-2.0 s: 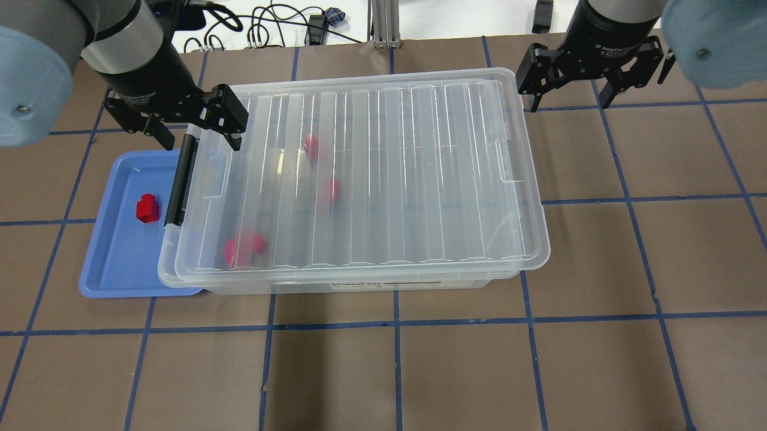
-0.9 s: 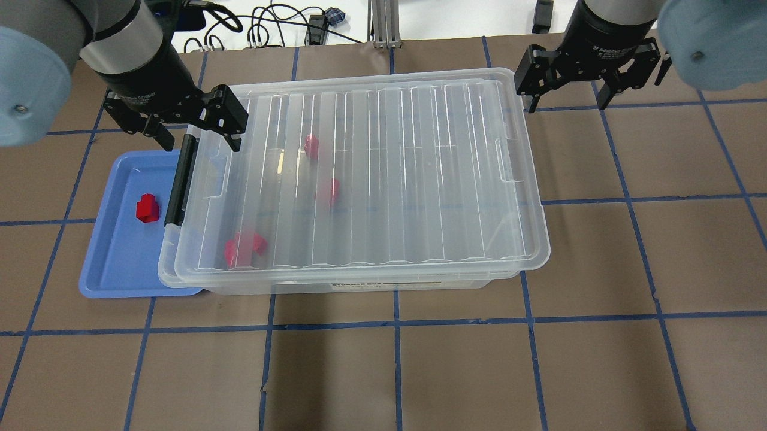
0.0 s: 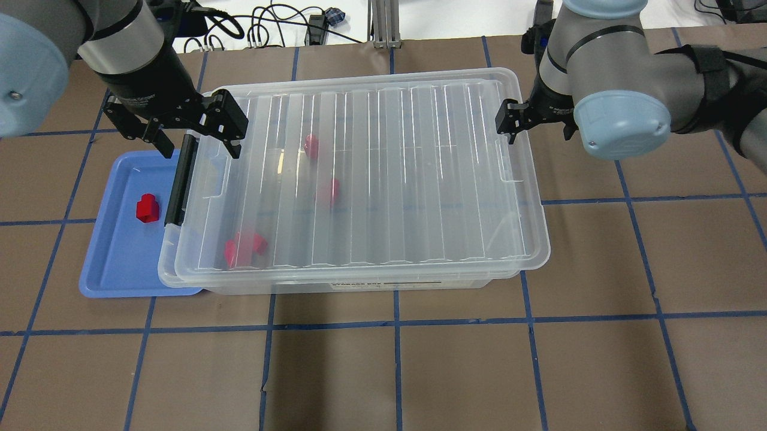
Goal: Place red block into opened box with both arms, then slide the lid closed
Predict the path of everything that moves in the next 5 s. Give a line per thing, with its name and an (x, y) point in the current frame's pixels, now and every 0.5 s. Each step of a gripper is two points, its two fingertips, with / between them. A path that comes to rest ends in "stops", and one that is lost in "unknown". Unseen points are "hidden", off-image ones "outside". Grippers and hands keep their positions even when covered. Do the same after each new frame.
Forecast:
clear plastic lid: (362, 172) (389, 171) (422, 170) (458, 168) (469, 168) stops
red block: (147, 208) (147, 208) (147, 208) (147, 208) (147, 208) (147, 208) (147, 208) (147, 207) (135, 196) (130, 168) (153, 122)
robot's left gripper: (175, 153)/(236, 153) (175, 154)/(236, 153) (162, 141)/(224, 139) (111, 146)/(170, 137) (93, 167)/(141, 158) (99, 185)/(141, 179) (121, 208)/(159, 198) (131, 215)/(165, 207) (140, 213)/(154, 209) (115, 173)/(131, 170) (151, 124)/(171, 120)
robot's right gripper: (515, 139)/(566, 135) (540, 142)/(593, 135) (589, 137)/(644, 129) (614, 134)/(670, 126) (625, 132)/(682, 123) (594, 114)/(652, 105) (548, 108)/(613, 107) (543, 110)/(607, 110) (548, 109)/(613, 108) stops

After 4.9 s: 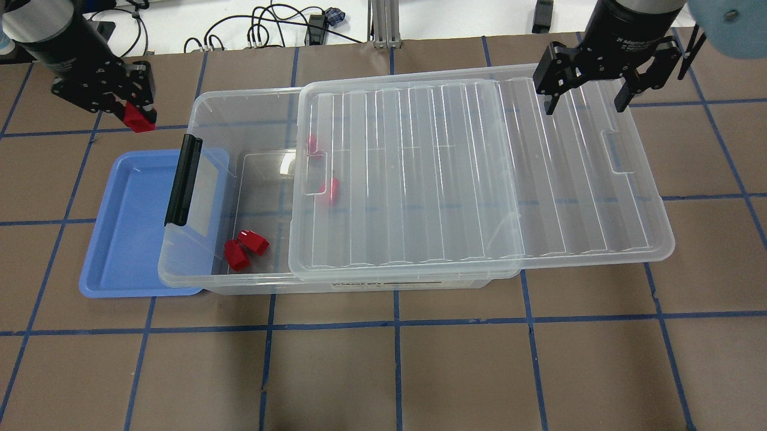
clear plastic lid: (469, 168) (469, 168) (469, 168) (469, 168) (469, 168) (469, 168) (469, 168) (469, 168) (467, 168) (458, 168) (404, 170)
red block: (138, 117) (211, 142) (235, 171) (248, 188) (257, 199) (267, 210) stops
robot's left gripper: (132, 124)/(152, 121) (210, 151)/(229, 149) (234, 178)/(251, 176) (244, 187)/(260, 185) (251, 204)/(266, 202) (236, 184)/(271, 180) (196, 128)/(249, 123) (155, 103)/(220, 101) (165, 87)/(230, 87) (155, 89)/(221, 88) (145, 105)/(211, 102)
robot's right gripper: (551, 109)/(615, 107) (557, 108)/(621, 106) (559, 107)/(623, 106) (559, 107)/(624, 105) (561, 108)/(626, 106) (570, 107)/(637, 104) (638, 103)/(706, 103) (691, 132)/(754, 128) (666, 161)/(722, 158) (634, 162)/(684, 164) (579, 158)/(628, 163)

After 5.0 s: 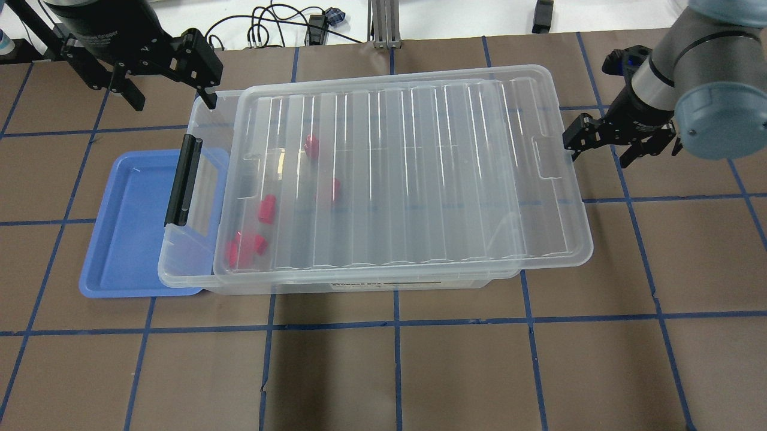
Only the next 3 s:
clear plastic lid: (399, 170) (367, 172) (357, 174) stops
robot's right gripper: (572, 158)/(622, 162) (532, 154)/(581, 156) (542, 127)/(595, 127) (514, 88)/(577, 91) (501, 90)/(565, 94) stops

